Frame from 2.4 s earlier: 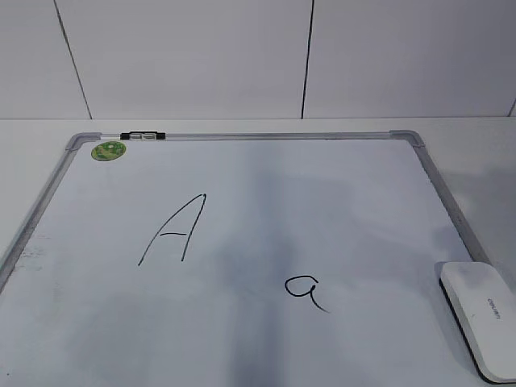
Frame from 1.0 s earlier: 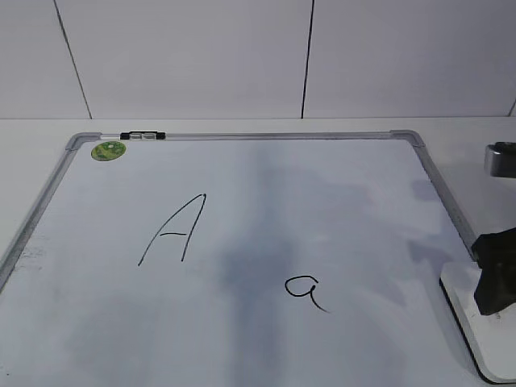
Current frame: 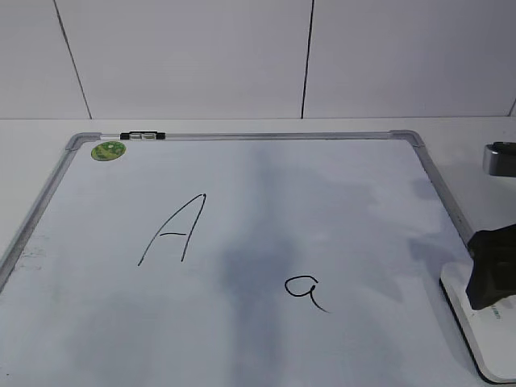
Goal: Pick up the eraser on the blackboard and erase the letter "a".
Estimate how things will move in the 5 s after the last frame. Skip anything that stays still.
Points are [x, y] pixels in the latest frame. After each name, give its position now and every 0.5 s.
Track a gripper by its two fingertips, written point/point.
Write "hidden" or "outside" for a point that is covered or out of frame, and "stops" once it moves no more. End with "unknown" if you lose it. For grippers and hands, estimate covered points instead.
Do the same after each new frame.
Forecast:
right gripper: [474, 308]/[514, 292] [467, 314]/[514, 298] [461, 317]/[514, 301] [456, 314]/[514, 301] [460, 320]/[514, 305] [461, 324]/[514, 309] [459, 325]/[514, 308] [457, 325]/[514, 308] [457, 332]/[514, 314] stops

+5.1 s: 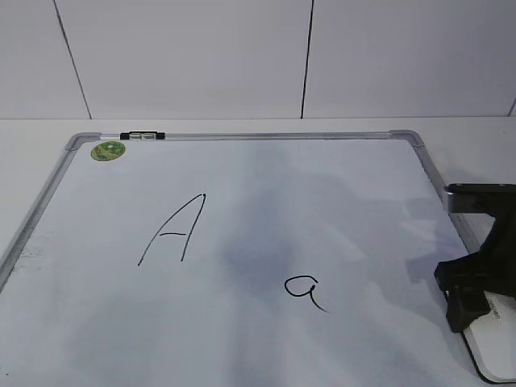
white whiteboard eraser: [487, 320] [487, 320] [488, 288] [462, 274] [441, 276] stops
right gripper: [455, 331]/[514, 314] [455, 331]/[514, 314] [458, 298]/[514, 279] [427, 280]/[504, 260] [402, 285]/[479, 260] stops

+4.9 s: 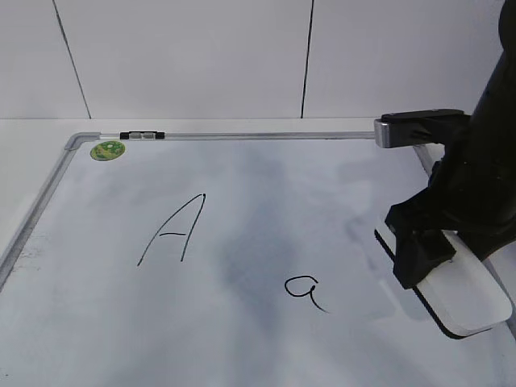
white whiteboard eraser: [443, 277] [443, 277] [443, 277] [443, 277] [443, 277] [442, 276] [442, 276] [441, 275] [440, 274] [438, 272] [421, 281]
left gripper: outside [16, 223]/[0, 226] [20, 227]/[0, 229] [24, 231]/[1, 234] [27, 237]/[5, 243] [27, 241]/[7, 244] [27, 242]/[7, 246] [25, 242]/[6, 247] [23, 243]/[5, 248] stops
right gripper: [405, 288]/[481, 261] [405, 288]/[481, 261] [405, 287]/[481, 261] [405, 287]/[481, 260] [404, 286]/[481, 260] [403, 286]/[480, 260] [403, 286]/[480, 260] [403, 286]/[479, 259] [402, 284]/[478, 258] [400, 282]/[476, 256] [386, 293]/[456, 264]

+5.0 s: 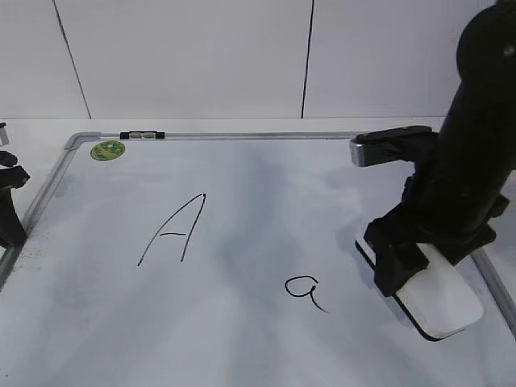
white whiteboard eraser: [419, 282] [358, 267] [343, 274] [295, 310] [291, 311] [335, 273] [318, 284] [298, 278] [282, 199] [329, 148] [399, 151]
right gripper: [385, 294]/[454, 265] [332, 285]/[388, 251] [318, 292]/[372, 256] [274, 336]/[321, 293] [271, 338]/[318, 294] [310, 288]/[361, 254] [294, 303]/[343, 266] [277, 301]/[324, 260] [258, 221]/[310, 179] [300, 166]/[356, 130] [367, 162]/[427, 137]

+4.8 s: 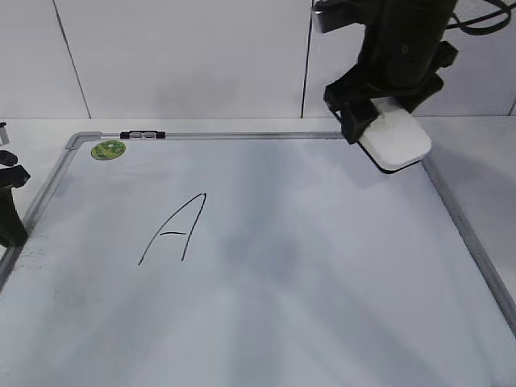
white whiteboard eraser: [383, 129] [424, 183] [451, 218] [449, 219] [448, 220] [447, 220] [446, 220] stops
left gripper: [23, 244]/[6, 247] [22, 244]/[6, 247] [22, 244]/[6, 247] [22, 244]/[6, 247] [22, 244]/[6, 247] [22, 244]/[6, 247] [22, 244]/[6, 247] [22, 244]/[6, 247] [22, 244]/[6, 247] [24, 237]/[6, 241] [26, 201]/[4, 209]
right gripper: [351, 143]/[409, 114] [392, 192]/[453, 172] [419, 223]/[482, 210] [419, 223]/[480, 214] [418, 224]/[479, 216] [417, 225]/[478, 217] [416, 225]/[477, 217] [414, 226]/[475, 218] [414, 211]/[475, 205] [423, 157]/[479, 152] [421, 138]/[476, 134]

